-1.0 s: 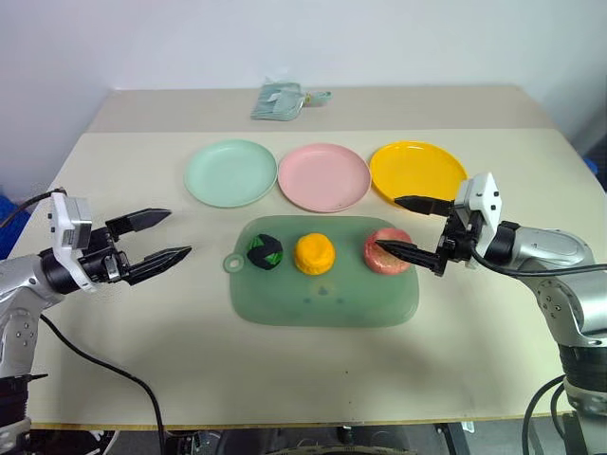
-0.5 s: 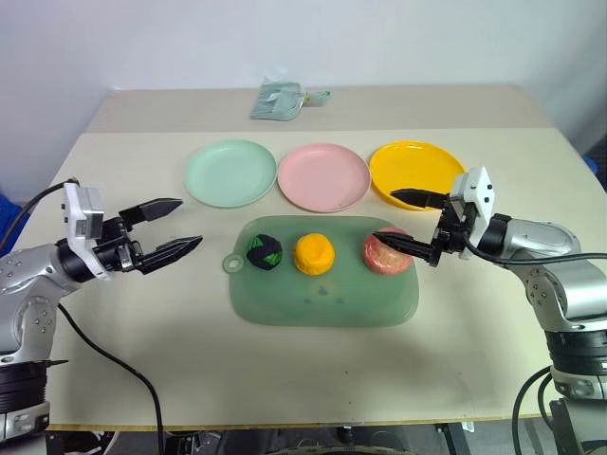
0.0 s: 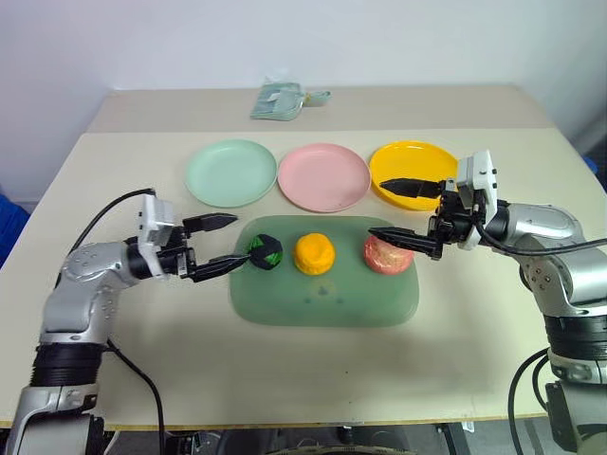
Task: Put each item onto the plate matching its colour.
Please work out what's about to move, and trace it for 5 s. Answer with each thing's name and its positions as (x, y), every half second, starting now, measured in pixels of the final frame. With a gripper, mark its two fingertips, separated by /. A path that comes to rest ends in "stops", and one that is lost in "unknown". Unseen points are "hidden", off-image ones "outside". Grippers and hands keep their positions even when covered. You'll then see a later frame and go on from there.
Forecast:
green and black ball: (265, 251) (265, 251) (261, 249) (237, 204) (204, 145) hidden (193, 178) (196, 176) (193, 177) (188, 178) (193, 177)
yellow clay lump: (314, 253) (314, 253) (314, 253) (314, 253) (314, 253) (311, 253) (307, 252) (309, 251) (323, 231) (407, 155) (407, 168)
left gripper: (250, 256)/(238, 218) (275, 264)/(267, 224) (278, 262)/(273, 231) (254, 206)/(248, 192) (227, 139)/(206, 128) (243, 179)/(218, 157) (243, 246)/(234, 209) (234, 264)/(225, 224) (239, 252)/(228, 212) (254, 230)/(237, 193) (247, 243)/(238, 202)
right gripper: (368, 230)/(379, 185) (347, 241)/(355, 188) (348, 239)/(357, 188) (332, 212)/(351, 164) (311, 176)/(340, 133) (309, 193)/(334, 148) (299, 232)/(314, 185) (294, 260)/(304, 216) (313, 248)/(326, 211) (389, 161)/(400, 143) (367, 144)/(398, 119)

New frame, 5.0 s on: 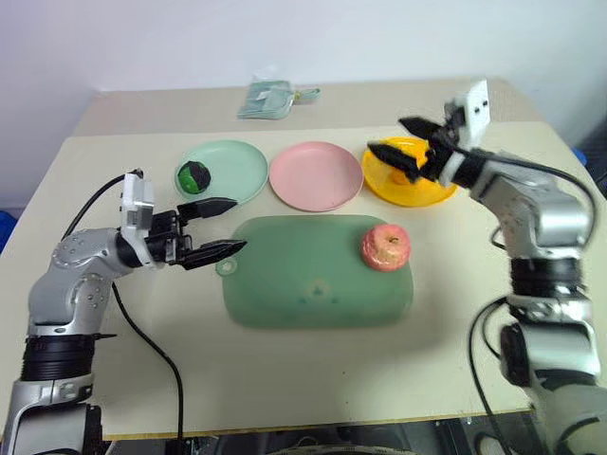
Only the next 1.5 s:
pinkish red apple: (385, 246) (387, 247) (362, 175) (326, 169)
left gripper: (247, 243)/(238, 202) (250, 265)/(246, 224) (246, 231)/(231, 195) (234, 219)/(213, 187)
right gripper: (367, 144)/(398, 119) (381, 264)/(395, 224) (353, 186)/(377, 157) (319, 159)/(347, 134)

